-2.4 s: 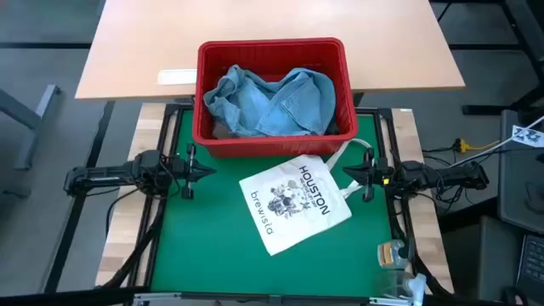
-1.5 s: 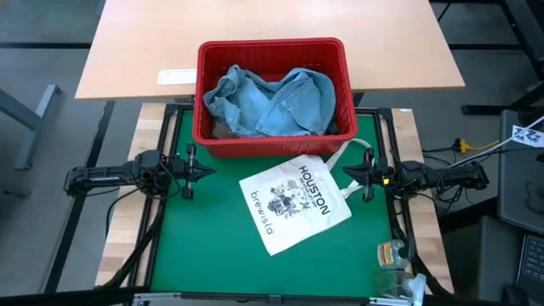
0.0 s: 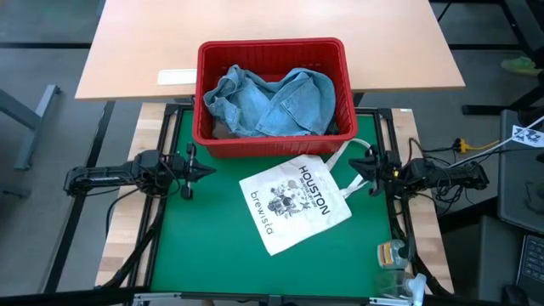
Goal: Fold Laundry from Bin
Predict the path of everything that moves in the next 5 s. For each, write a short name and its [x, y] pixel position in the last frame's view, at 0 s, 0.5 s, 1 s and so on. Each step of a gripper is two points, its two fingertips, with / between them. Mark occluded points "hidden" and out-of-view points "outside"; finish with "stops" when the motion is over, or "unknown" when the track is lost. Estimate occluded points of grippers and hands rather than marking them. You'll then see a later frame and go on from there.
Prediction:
robot's left gripper: [216, 171]/[216, 171] [216, 163]/[216, 164] [216, 163]/[216, 164] [216, 163]/[216, 164] [216, 163]/[216, 164] [216, 164]/[216, 164] [216, 164]/[216, 164] [216, 164]/[216, 164] [216, 164]/[216, 164] [215, 162]/[215, 162] [200, 136]/[200, 142]
robot's right gripper: [350, 164]/[349, 162] [358, 156]/[357, 147] [334, 137]/[341, 127] [301, 109]/[309, 100] [286, 108]/[294, 100] [284, 114]/[291, 106] [288, 110]/[297, 103] [293, 106]/[294, 106] [292, 77]/[293, 77] [304, 54]/[304, 54] [307, 52]/[307, 52]

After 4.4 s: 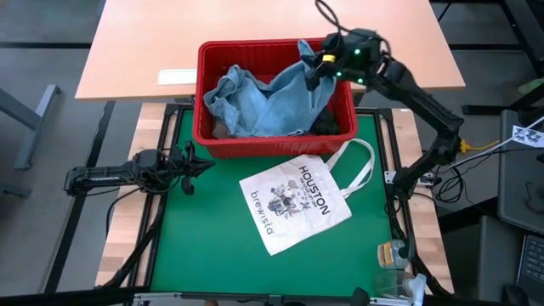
robot's left gripper: [216, 164]/[216, 164] [204, 144]/[204, 149] [204, 121]/[206, 127] [225, 113]/[230, 117] [234, 115]/[240, 118] [235, 121]/[241, 124] [236, 125]/[241, 128] [240, 118]/[241, 118] [237, 94]/[237, 94] [235, 112]/[235, 112] [236, 137]/[236, 137]
robot's right gripper: [301, 56]/[301, 56] [307, 52]/[307, 52] [307, 52]/[307, 52] [307, 52]/[307, 52] [307, 52]/[307, 52] [307, 56]/[308, 55] [307, 57]/[308, 56] [311, 63]/[311, 63] [319, 68]/[319, 67] [319, 79]/[319, 78] [319, 93]/[319, 93]

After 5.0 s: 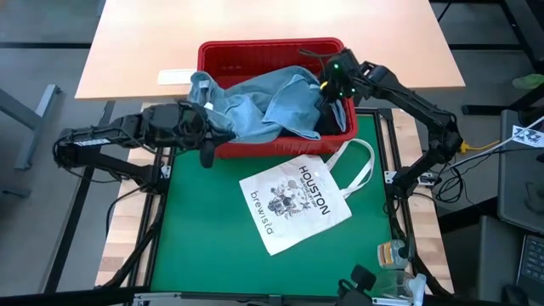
light blue jeans: [264, 105] [263, 107] [263, 107] [261, 108] [260, 109] [259, 111] [258, 111] [258, 111] [258, 110] [256, 114] [256, 126]
robot's left gripper: [236, 137]/[236, 137] [234, 143]/[234, 143] [233, 144]/[233, 144] [234, 144]/[234, 144] [232, 146]/[232, 146] [236, 149]/[236, 149] [237, 149]/[237, 149] [237, 149]/[237, 149] [237, 154]/[237, 154] [222, 149]/[222, 149] [195, 167]/[195, 167]
robot's right gripper: [319, 93]/[319, 93] [319, 93]/[319, 93] [319, 93]/[319, 93] [318, 95]/[321, 91] [318, 81]/[324, 74] [304, 117]/[307, 111] [292, 141]/[294, 132] [288, 142]/[289, 132] [287, 131]/[288, 129] [303, 108]/[304, 107] [352, 95]/[352, 95]

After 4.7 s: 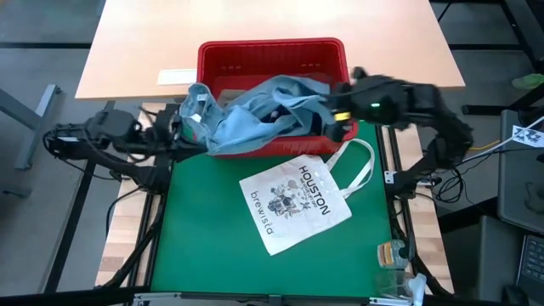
light blue jeans: [255, 116] [257, 132] [260, 147] [265, 164] [261, 176] [255, 178] [253, 183] [252, 186] [249, 189] [248, 189] [252, 185]
robot's left gripper: [207, 150]/[207, 150] [192, 186]/[192, 186] [191, 220]/[191, 220] [196, 248]/[196, 248] [202, 267]/[202, 267] [201, 268]/[201, 268] [188, 270]/[188, 270] [185, 270]/[188, 273] [169, 278]/[174, 282] [179, 276]/[185, 279] [156, 266]/[163, 269]
robot's right gripper: [322, 101]/[322, 101] [366, 104]/[366, 103] [387, 117]/[387, 116] [394, 154]/[394, 154] [380, 183]/[380, 183] [376, 188]/[375, 188] [388, 204]/[387, 203] [386, 202]/[385, 201] [385, 201]/[384, 200] [383, 199]/[383, 198] [384, 194]/[383, 193]

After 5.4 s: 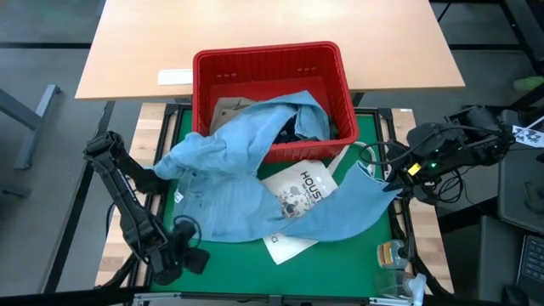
robot's left gripper: [200, 256]/[205, 258] [279, 194]/[282, 200] [308, 173]/[310, 179] [314, 168]/[315, 177] [315, 167]/[316, 179] [316, 177]/[314, 190] [314, 183]/[312, 195] [315, 182]/[313, 194] [314, 188]/[314, 192] [313, 196]/[313, 196] [320, 201]/[320, 201]
robot's right gripper: [383, 194]/[383, 193] [383, 194]/[383, 193] [375, 195]/[375, 194] [356, 203]/[355, 202] [340, 214]/[339, 213] [337, 215]/[336, 214] [341, 216]/[340, 215] [337, 211]/[336, 210] [334, 211]/[334, 210] [345, 184]/[345, 183] [347, 163]/[347, 161]

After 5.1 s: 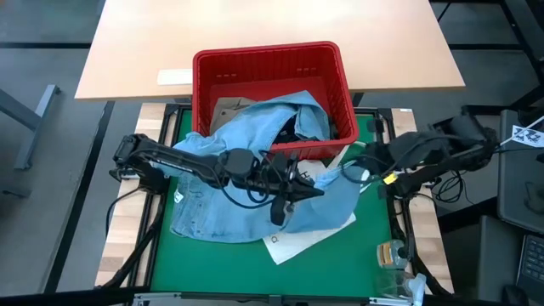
light blue jeans: [256, 175] [256, 172] [256, 172] [258, 174] [258, 175] [258, 176] [258, 177] [259, 179] [259, 180] [260, 184] [260, 185]
robot's left gripper: [320, 199]/[320, 199] [320, 194]/[320, 194] [318, 206]/[318, 206] [318, 198]/[318, 198] [314, 200]/[314, 200] [320, 223]/[320, 224] [302, 267]/[302, 267] [305, 259]/[305, 259] [293, 233]/[292, 240] [279, 220]/[279, 228] [271, 218]/[271, 225]
robot's right gripper: [348, 155]/[348, 154] [357, 134]/[357, 133] [357, 145]/[357, 143] [361, 169]/[360, 168] [363, 190]/[362, 188] [367, 211]/[367, 210] [369, 183]/[369, 182] [377, 199]/[377, 197] [379, 204]/[378, 198] [380, 212]/[378, 198] [347, 213]/[350, 203]

